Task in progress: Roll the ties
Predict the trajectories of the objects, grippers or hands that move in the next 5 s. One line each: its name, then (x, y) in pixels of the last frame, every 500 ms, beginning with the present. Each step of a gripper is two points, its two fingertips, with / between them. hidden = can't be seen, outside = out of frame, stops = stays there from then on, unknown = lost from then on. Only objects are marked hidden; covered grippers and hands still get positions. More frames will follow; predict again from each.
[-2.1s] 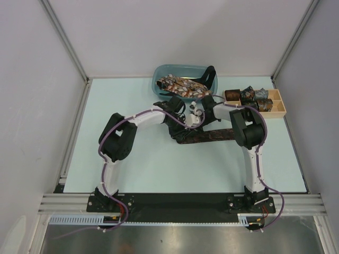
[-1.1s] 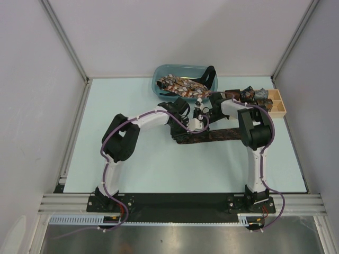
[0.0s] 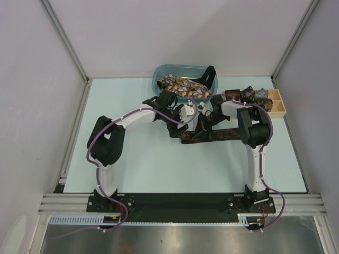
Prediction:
robot's left gripper: (181, 124)/(183, 137) (189, 133)/(189, 141) (187, 136)/(187, 140) (187, 136)/(187, 140) (182, 133)/(183, 143) (181, 132)/(182, 142) (189, 131)/(189, 137) (194, 134)/(195, 140) stops
robot's right gripper: (193, 138)/(193, 138) (192, 138)/(192, 138) (195, 135)/(197, 136) (192, 134)/(194, 135) (193, 136)/(193, 136) (193, 137)/(193, 137) (194, 137)/(194, 137) (195, 137)/(195, 137) (195, 137)/(195, 137) (198, 137)/(199, 137) (199, 133)/(202, 136)

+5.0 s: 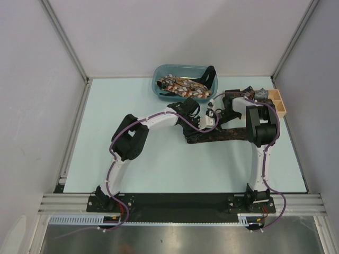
dark brown patterned tie: (221, 135) (221, 135) (221, 135) (222, 134) (222, 134) (223, 134) (220, 135) (213, 137) stops
robot's left gripper: (195, 136)/(195, 142) (195, 136)/(195, 142) (194, 135)/(195, 143) (189, 133)/(192, 145) (188, 130)/(193, 142) (195, 132)/(199, 142) (194, 135)/(195, 139) (183, 137)/(183, 142) stops
robot's right gripper: (200, 133)/(203, 136) (196, 133)/(198, 135) (197, 135)/(197, 135) (200, 135)/(200, 135) (201, 136)/(201, 136) (200, 136)/(200, 136) (197, 136)/(197, 136) (202, 133)/(204, 133) (228, 138)/(231, 138) (232, 140)/(236, 139) (234, 136)/(234, 136)

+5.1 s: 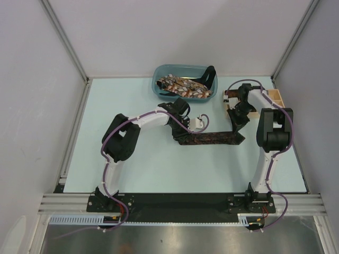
robot's left gripper: (182, 138)/(183, 142) (182, 138)/(182, 142) (182, 138)/(182, 142) (182, 138)/(182, 142) (182, 138)/(182, 142) (175, 135)/(177, 146) (176, 131)/(179, 145) (186, 132)/(188, 146) (187, 135)/(188, 144) stops
robot's right gripper: (234, 133)/(234, 133) (234, 134)/(234, 134) (217, 123)/(220, 124) (189, 134)/(192, 136) (185, 136)/(186, 137) (189, 138)/(189, 138) (193, 139)/(193, 139) stops

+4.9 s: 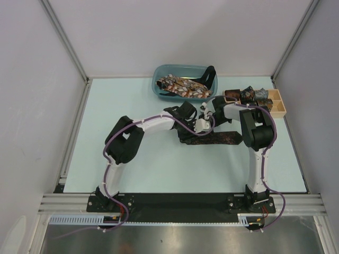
dark brown patterned tie: (214, 138) (214, 138) (213, 139) (213, 139) (213, 139) (214, 139) (214, 139) (214, 139) (209, 138) stops
robot's right gripper: (193, 138)/(194, 139) (199, 136)/(202, 139) (194, 137)/(194, 138) (193, 136)/(196, 138) (191, 137)/(194, 139) (195, 139)/(195, 139) (199, 141)/(199, 141) (197, 141)/(197, 141) (190, 137)/(193, 139) (186, 135)/(189, 137) (187, 137)/(187, 137)

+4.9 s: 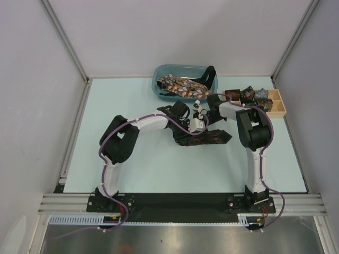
robot's left gripper: (185, 138)/(185, 144) (180, 136)/(183, 148) (188, 131)/(192, 144) (194, 135)/(196, 141) (189, 138)/(190, 143) (189, 138)/(190, 144) (184, 135)/(188, 148) (186, 132)/(190, 145) (192, 136)/(194, 145) (189, 138)/(190, 144) (189, 138)/(190, 144)
robot's right gripper: (187, 137)/(187, 137) (193, 137)/(193, 137) (198, 138)/(198, 138) (197, 138)/(197, 138) (193, 133)/(197, 135) (191, 137)/(191, 138) (196, 138)/(196, 138) (202, 139)/(202, 139) (195, 140)/(195, 140) (195, 137)/(198, 139) (191, 135)/(193, 137)

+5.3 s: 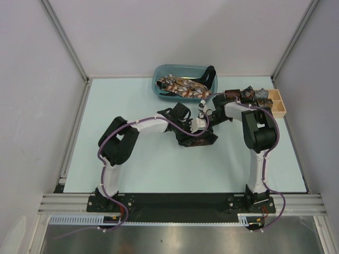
dark brown patterned tie: (201, 139) (204, 139) (202, 139) (198, 141) (197, 142) stops
robot's left gripper: (188, 137)/(190, 145) (186, 136)/(190, 149) (195, 134)/(197, 147) (187, 141)/(188, 148) (186, 141)/(188, 148) (186, 141)/(188, 149) (187, 136)/(191, 150) (195, 131)/(198, 145) (193, 141)/(194, 147) stops
robot's right gripper: (192, 137)/(192, 137) (202, 139)/(202, 139) (200, 140)/(200, 140) (192, 144)/(193, 144) (192, 138)/(196, 140) (191, 142)/(191, 142) (200, 142)/(200, 142) (201, 143)/(201, 143) (201, 140)/(204, 142) (199, 134)/(207, 139) (195, 135)/(201, 140)

